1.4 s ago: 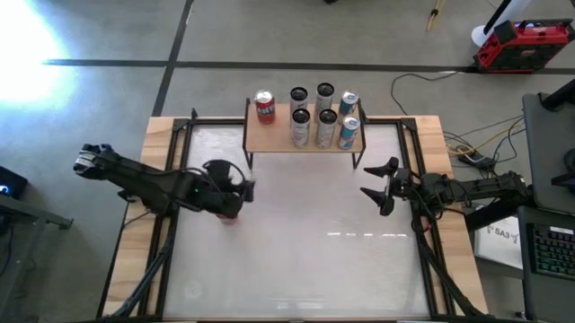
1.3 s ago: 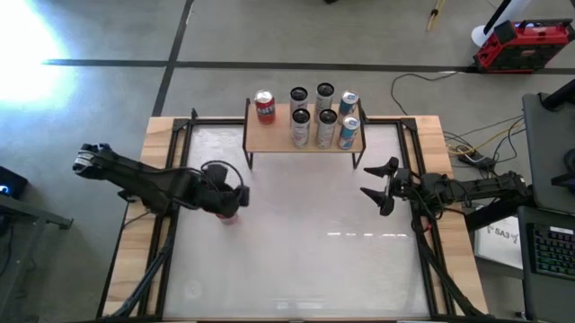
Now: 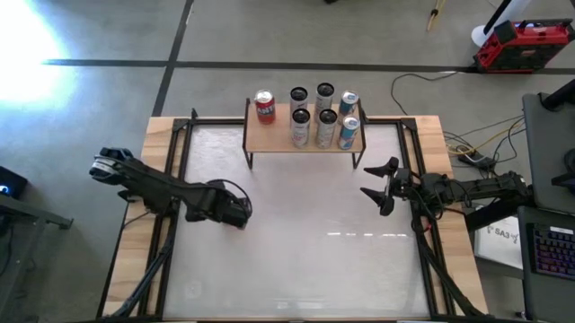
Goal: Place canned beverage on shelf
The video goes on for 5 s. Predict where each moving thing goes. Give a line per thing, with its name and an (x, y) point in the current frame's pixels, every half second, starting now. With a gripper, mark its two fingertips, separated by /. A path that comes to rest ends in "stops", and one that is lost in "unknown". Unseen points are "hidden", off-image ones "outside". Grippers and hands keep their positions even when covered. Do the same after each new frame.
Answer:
red soda can: (227, 210) (233, 201) (239, 192) (249, 175) (260, 154) (267, 139) (267, 135) stops
robot's left gripper: (215, 210)/(239, 208) (220, 211)/(238, 209) (230, 200)/(247, 202) (252, 170)/(268, 180) (260, 145)/(276, 154) (261, 133)/(277, 140) (259, 131)/(275, 137) (255, 128)/(272, 132) (258, 128)/(275, 132) (255, 126)/(278, 131) (254, 132)/(278, 136)

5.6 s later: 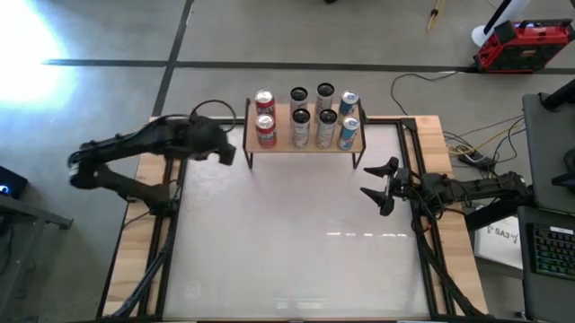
robot's left gripper: (208, 143)/(229, 149) (217, 149)/(232, 160) (221, 151)/(229, 166) (216, 154)/(225, 171) stops

